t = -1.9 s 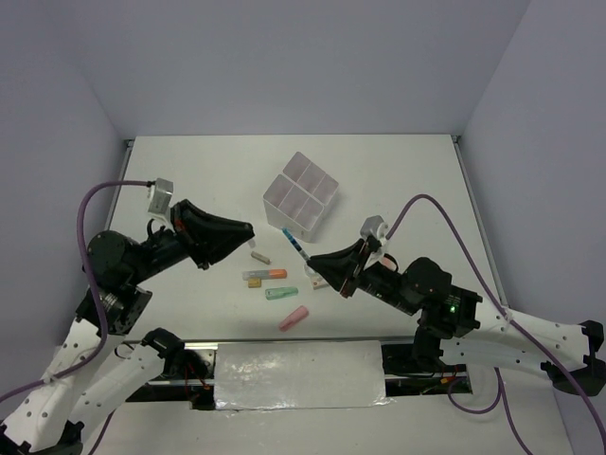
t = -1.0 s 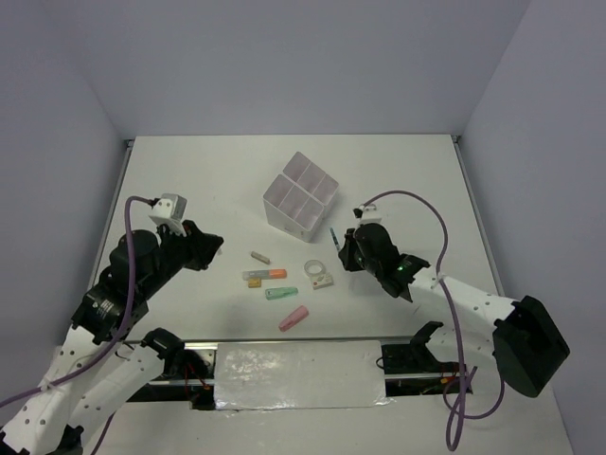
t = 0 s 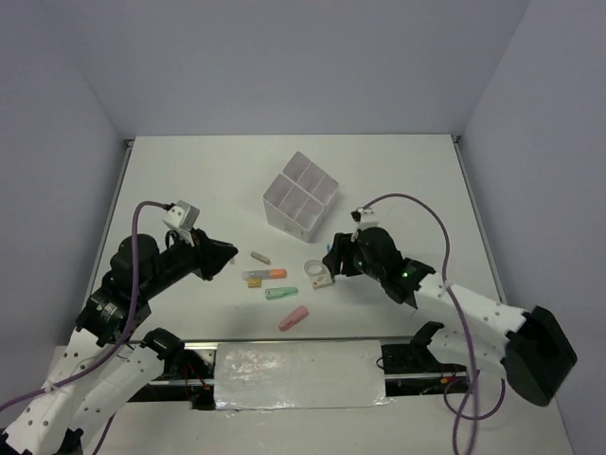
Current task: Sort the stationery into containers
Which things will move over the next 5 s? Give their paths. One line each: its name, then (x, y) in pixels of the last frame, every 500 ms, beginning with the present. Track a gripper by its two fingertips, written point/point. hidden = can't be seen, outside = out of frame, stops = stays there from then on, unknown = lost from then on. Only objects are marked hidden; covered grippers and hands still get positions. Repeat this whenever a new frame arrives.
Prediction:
clear pen cap: (232, 259) (238, 286) (242, 302) (238, 305) (241, 300) (257, 279) (272, 258) (265, 257) (258, 258) (256, 256) (257, 252)
robot's left gripper: (233, 246)/(237, 248) (247, 286)/(246, 294) (246, 295)/(244, 302) (245, 297)/(243, 305) (244, 299)/(241, 312) (242, 259)/(240, 303) (250, 251)/(251, 277) (252, 248)/(251, 271) (255, 255)/(254, 269) (255, 262)/(255, 262) (256, 259)/(256, 259)
robot's right gripper: (322, 261)/(338, 259) (278, 308)/(277, 284) (254, 307)/(252, 289) (242, 314)/(239, 303) (238, 316)/(237, 312) (249, 297)/(249, 295) (273, 259)/(273, 258) (263, 260)/(263, 259) (256, 262)/(256, 261) (255, 259)/(256, 258) (254, 271)/(257, 252)

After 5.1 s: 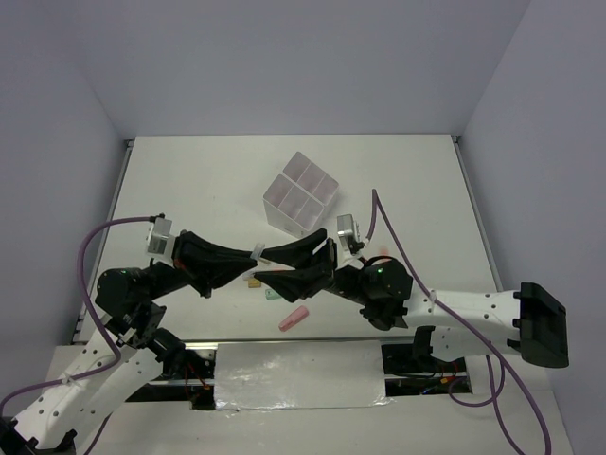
clear pen cap: (258, 251) (259, 260) (259, 269) (260, 272) (264, 273) (264, 272) (268, 269) (266, 268) (265, 268) (268, 273) (272, 279)
robot's left gripper: (256, 259)/(256, 259) (254, 265)/(254, 265) (257, 273)/(257, 273) (258, 274)/(257, 276) (257, 254)/(256, 282) (263, 254)/(262, 273) (263, 251)/(262, 277) (266, 258)/(265, 271) (267, 264)/(266, 268) (270, 273)/(270, 277) (272, 278)/(271, 281)
robot's right gripper: (254, 272)/(257, 251) (258, 266)/(264, 244) (255, 270)/(256, 259) (252, 265)/(253, 263) (265, 264)/(265, 262) (258, 265)/(259, 262) (271, 259)/(271, 257) (265, 256)/(265, 253) (261, 255)/(261, 252) (270, 268)/(270, 266) (275, 277)/(275, 274)

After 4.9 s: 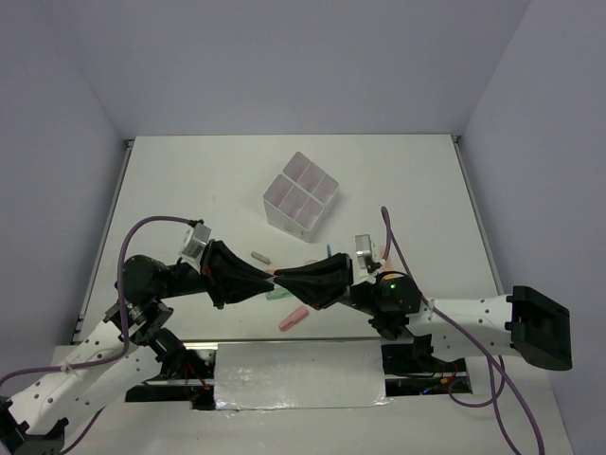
clear pen cap: (272, 279) (273, 279) (274, 280) (275, 279) (276, 276) (274, 269) (267, 254) (252, 244) (239, 264) (238, 267) (243, 270)
robot's left gripper: (271, 278)/(271, 281) (272, 277)/(272, 281) (272, 277)/(272, 281) (273, 276)/(273, 279) (274, 272)/(274, 276) (274, 270)/(274, 273) (260, 245)/(260, 249) (246, 242)/(248, 245) (235, 263)/(238, 265) stops
robot's right gripper: (274, 276)/(275, 274) (276, 278)/(276, 275) (277, 280)/(277, 277) (278, 279)/(278, 277) (279, 277)/(279, 275) (279, 276)/(279, 273) (280, 289)/(282, 268) (299, 230)/(322, 218) (327, 266)/(344, 263) (327, 263)/(337, 261) (332, 261)/(332, 261)

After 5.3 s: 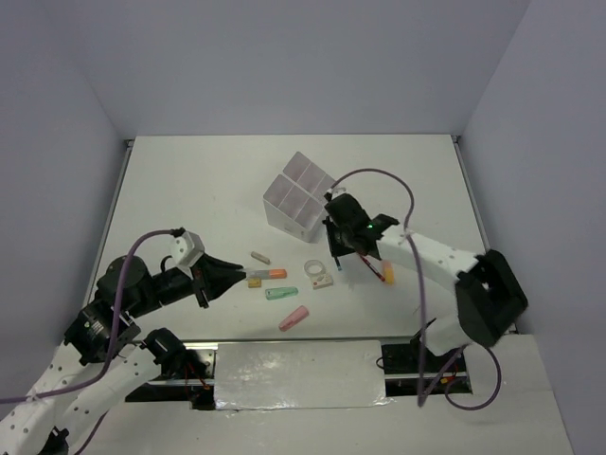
blue pen: (334, 252) (307, 306) (312, 316) (312, 318) (309, 317) (307, 315) (304, 312) (302, 310) (303, 309) (306, 309) (301, 312)
clear pen cap: (246, 272) (271, 295) (274, 299) (275, 298) (277, 296) (277, 294) stops
robot's left gripper: (244, 269)/(245, 272) (269, 293)/(269, 297) (271, 298)/(269, 302) (272, 295)/(271, 299) (273, 292)/(272, 296) (273, 292)/(273, 296) (273, 289)/(272, 293) (273, 290)/(272, 294) (276, 290)/(276, 294) stops
robot's right gripper: (333, 249)/(333, 249) (304, 305)/(304, 305) (314, 316)/(314, 316) (309, 316)/(309, 316) (307, 316)/(307, 316) (304, 313)/(304, 313) (304, 312)/(304, 312) (299, 307)/(299, 307) stops

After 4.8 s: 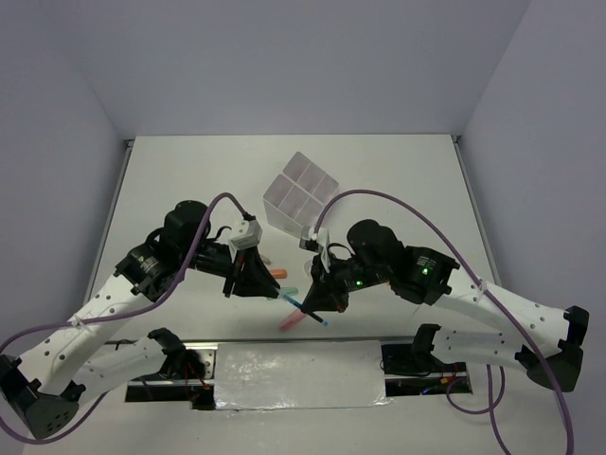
blue pen: (305, 310) (297, 310) (292, 300) (291, 298) (290, 285) (287, 237) (280, 178) hidden (277, 201) stops
clear pen cap: (282, 294) (281, 291) (280, 284) (279, 282) (278, 270) (278, 221) (276, 161) hidden (276, 198) stops
robot's left gripper: (280, 291)/(279, 294) (280, 289)/(279, 293) (279, 279)/(279, 283) (278, 279)/(278, 283) (275, 263)/(277, 293) (222, 208)/(249, 232) (208, 239)/(237, 256) (212, 238)/(239, 258) (214, 237)/(242, 255) (289, 254)/(316, 267) (340, 272)/(364, 282)
robot's right gripper: (301, 306)/(301, 306) (291, 308)/(291, 308) (284, 279)/(284, 276) (282, 302)/(283, 281) (274, 300)/(274, 298) (276, 242)/(278, 240) (270, 168)/(272, 167) (263, 171)/(274, 163) (274, 181)/(295, 169) (364, 186)/(394, 189) (395, 225)/(426, 228)

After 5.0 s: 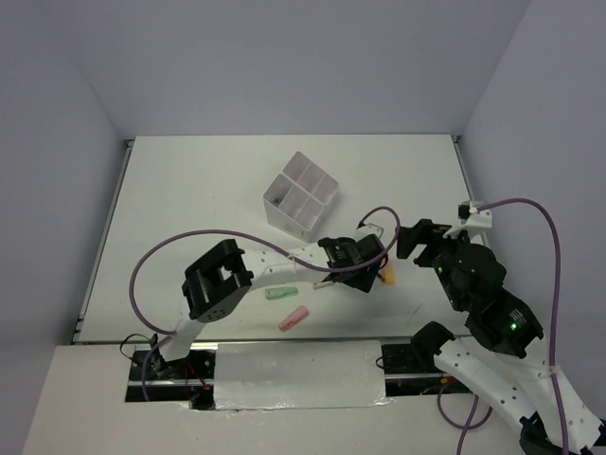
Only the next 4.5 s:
red pen: (370, 266) (370, 266) (370, 266) (370, 266) (370, 266) (370, 266) (366, 262) (351, 253) (302, 286) (270, 282)
robot's left gripper: (341, 272)/(364, 282) (347, 275)/(353, 277) (348, 276)/(352, 277) (333, 236)/(337, 237) (216, 219)/(221, 219) (218, 244)/(222, 245) (217, 241)/(222, 242) (226, 230)/(230, 231) (255, 214)/(256, 217) (254, 218)/(255, 221)
robot's right gripper: (397, 226)/(428, 229) (405, 230)/(436, 232) (406, 231)/(436, 232) (395, 229)/(423, 230) (355, 258)/(375, 252) (357, 268)/(373, 263) (367, 263)/(367, 263) (347, 239)/(347, 239) (293, 288)/(293, 288) (264, 275)/(264, 275)

